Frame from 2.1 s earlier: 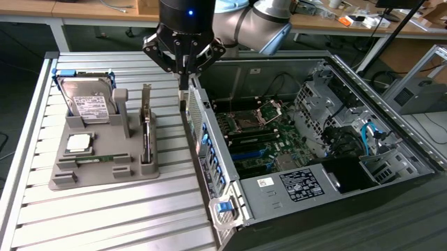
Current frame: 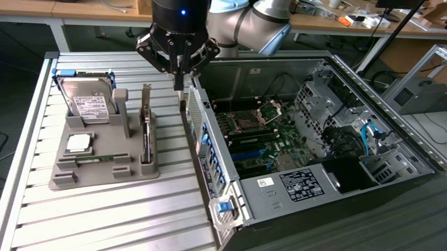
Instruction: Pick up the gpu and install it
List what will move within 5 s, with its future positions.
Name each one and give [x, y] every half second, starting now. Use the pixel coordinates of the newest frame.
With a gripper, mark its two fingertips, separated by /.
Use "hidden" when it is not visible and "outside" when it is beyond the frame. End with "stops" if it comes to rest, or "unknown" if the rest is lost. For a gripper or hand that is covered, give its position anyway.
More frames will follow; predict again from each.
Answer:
black two-finger gripper: [177, 90]/[181, 90] [174, 90]/[178, 90] [171, 90]/[175, 90] [169, 91]/[173, 91] [166, 91]/[171, 91] [164, 91]/[168, 91] [162, 91]/[166, 91] [159, 91]/[163, 91] [157, 92]/[161, 92] [155, 92]/[159, 92] [152, 92]/[156, 92]

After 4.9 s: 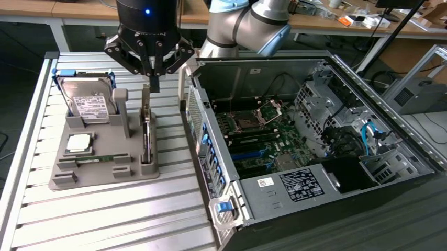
black two-finger gripper: [152, 92]/[156, 92] [152, 92]/[156, 92] [151, 92]/[158, 92] [149, 92]/[159, 92] [147, 92]/[161, 92] [144, 92]/[163, 92] [142, 93]/[165, 92] [141, 95]/[163, 95] [140, 97]/[162, 97] [140, 100]/[161, 99] [140, 101]/[161, 100]

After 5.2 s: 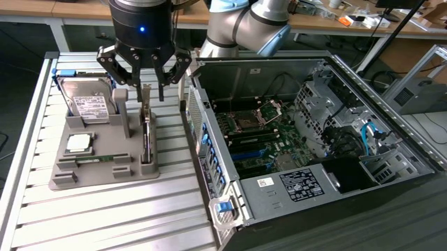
black two-finger gripper: [140, 102]/[161, 100] [140, 103]/[161, 102] [139, 104]/[161, 103] [139, 105]/[161, 104] [139, 107]/[160, 105] [139, 108]/[160, 107] [139, 110]/[160, 108] [139, 111]/[160, 110] [139, 113]/[160, 112] stops

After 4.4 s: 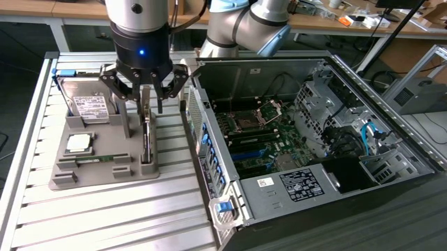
black two-finger gripper: [139, 114]/[160, 113] [139, 115]/[160, 114] [140, 117]/[160, 115] [140, 118]/[160, 117] [140, 119]/[160, 118] [140, 119]/[159, 118] [140, 120]/[159, 118] [140, 121]/[158, 120] [139, 122]/[158, 121] stops

